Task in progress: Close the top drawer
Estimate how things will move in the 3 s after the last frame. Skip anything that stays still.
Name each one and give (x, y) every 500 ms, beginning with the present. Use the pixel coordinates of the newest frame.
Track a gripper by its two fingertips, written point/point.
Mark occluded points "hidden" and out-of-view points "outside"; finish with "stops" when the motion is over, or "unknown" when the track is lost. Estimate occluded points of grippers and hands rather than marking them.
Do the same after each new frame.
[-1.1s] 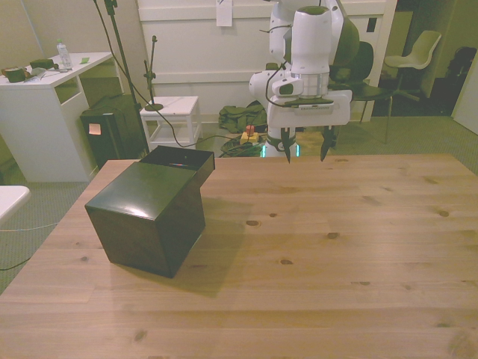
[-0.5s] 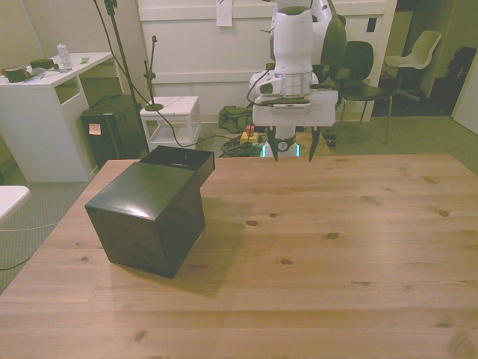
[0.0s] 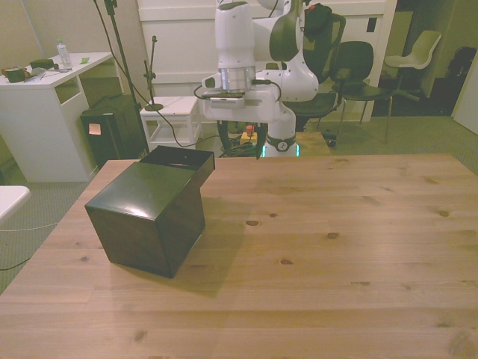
black top drawer: (170, 176) (170, 176) (170, 176) (170, 176) (170, 176) (161, 183) (151, 192)
gripper: (233, 152)/(260, 154) (221, 155)/(248, 158) (222, 152)/(245, 155) (212, 151)/(222, 152) (205, 154)/(205, 154) (195, 156)/(195, 156) (183, 166)/(183, 166)

